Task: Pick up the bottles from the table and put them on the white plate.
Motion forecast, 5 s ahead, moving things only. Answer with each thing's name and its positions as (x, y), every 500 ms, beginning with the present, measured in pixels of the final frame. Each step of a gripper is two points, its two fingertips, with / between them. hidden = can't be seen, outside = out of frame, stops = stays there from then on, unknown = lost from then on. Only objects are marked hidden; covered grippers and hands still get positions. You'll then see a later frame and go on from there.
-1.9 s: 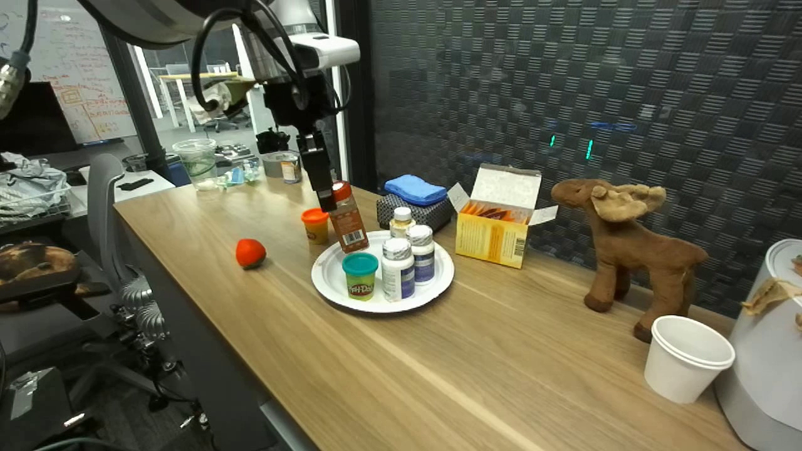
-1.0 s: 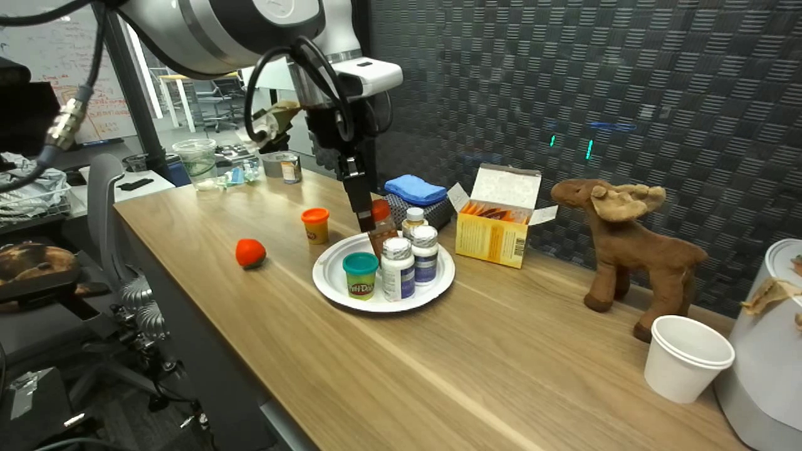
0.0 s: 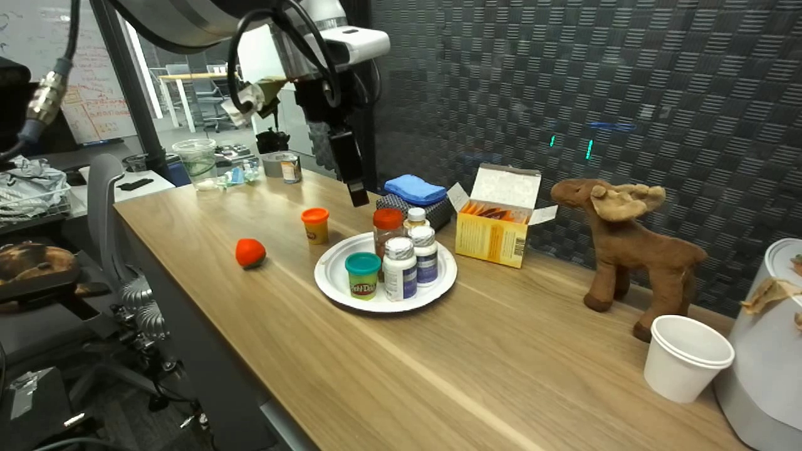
Play-Doh tub with orange lid: (316, 225) (316, 225) (316, 225) (316, 226) (316, 226) (318, 219) (332, 194) (357, 190) (368, 205) (379, 221) (382, 234)
gripper: (363, 205)/(357, 183) (317, 202)/(309, 184) (306, 215)/(295, 196) (308, 225)/(295, 205) (320, 227)/(306, 207) (329, 223)/(320, 212) (341, 186)/(332, 174) (376, 191)/(367, 180) (387, 216)/(378, 204) (392, 223)/(383, 211) (395, 224)/(383, 205)

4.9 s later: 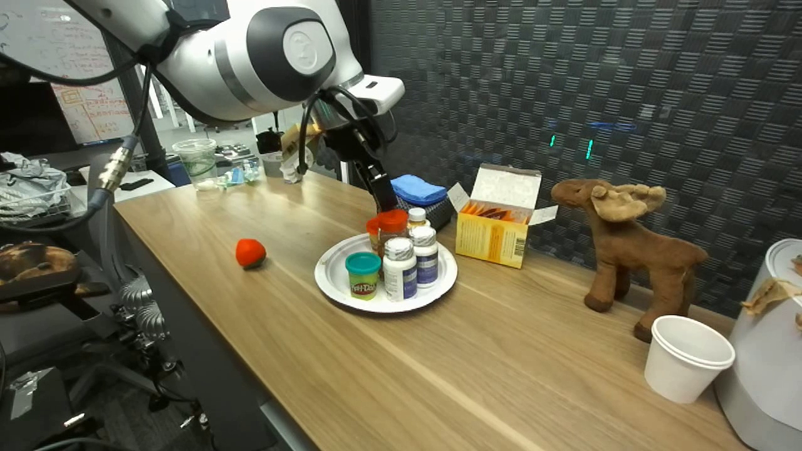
red toy strawberry: (251, 253) (251, 253) (251, 253) (251, 253) (251, 253) (251, 253) (251, 253) (251, 253) (251, 253) (257, 252) (281, 229)
gripper: (395, 223)/(384, 207) (396, 225)/(381, 202) (381, 200)/(368, 178) (320, 193)/(312, 176) (225, 190)/(225, 179) (222, 193)/(221, 181) (203, 211)/(202, 195) (233, 247)/(229, 227) (243, 269)/(239, 248) (250, 268)/(248, 257) (273, 239)/(272, 227)

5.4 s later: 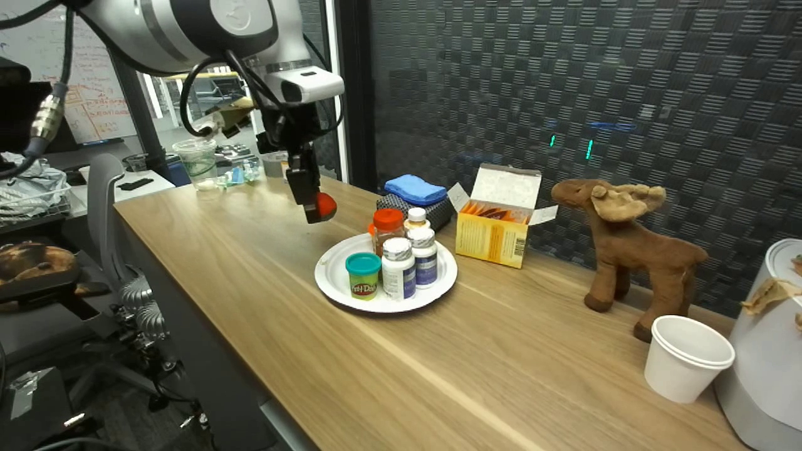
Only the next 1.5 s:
red toy strawberry: (321, 207) (340, 237) (342, 258) (343, 263)
gripper: (315, 222)/(317, 210) (328, 244)/(332, 232) (318, 235)/(326, 214) (220, 195)/(232, 194)

